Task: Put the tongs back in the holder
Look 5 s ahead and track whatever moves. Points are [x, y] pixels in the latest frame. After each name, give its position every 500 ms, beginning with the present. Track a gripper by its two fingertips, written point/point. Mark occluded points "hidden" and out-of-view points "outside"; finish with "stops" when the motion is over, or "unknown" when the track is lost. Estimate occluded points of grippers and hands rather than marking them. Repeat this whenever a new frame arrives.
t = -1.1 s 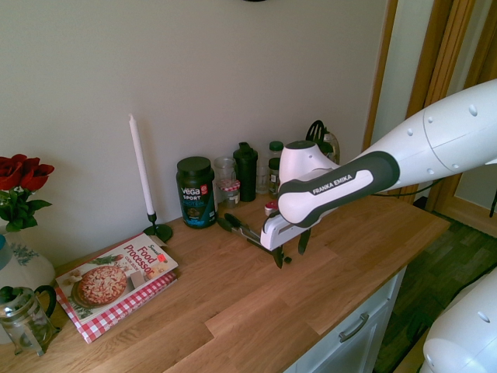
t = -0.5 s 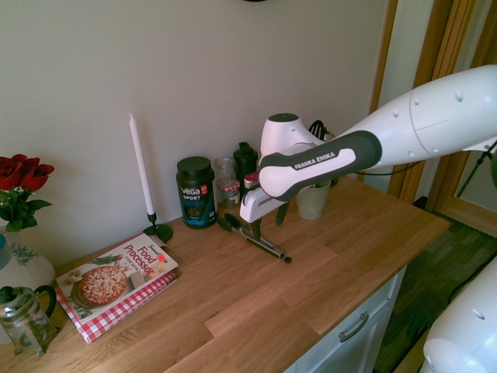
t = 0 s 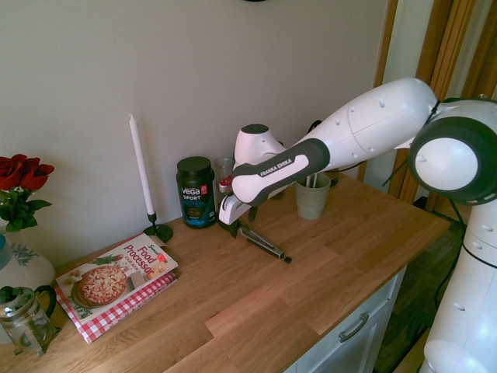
metal tongs with dark tips: [251, 236] [251, 236] [251, 236] [254, 229] [258, 220] [267, 203] [294, 151] [306, 145] [312, 147] [306, 159] [304, 173]
robot gripper: [235, 238]/[251, 223] [229, 240]/[244, 226] [232, 241]/[245, 230] [237, 232]/[247, 223] [243, 221]/[250, 214] [253, 201]/[258, 196] [281, 145]/[287, 141] [297, 135]/[304, 132] [307, 134]/[316, 133] [301, 145]/[310, 144] [299, 159]/[309, 158]

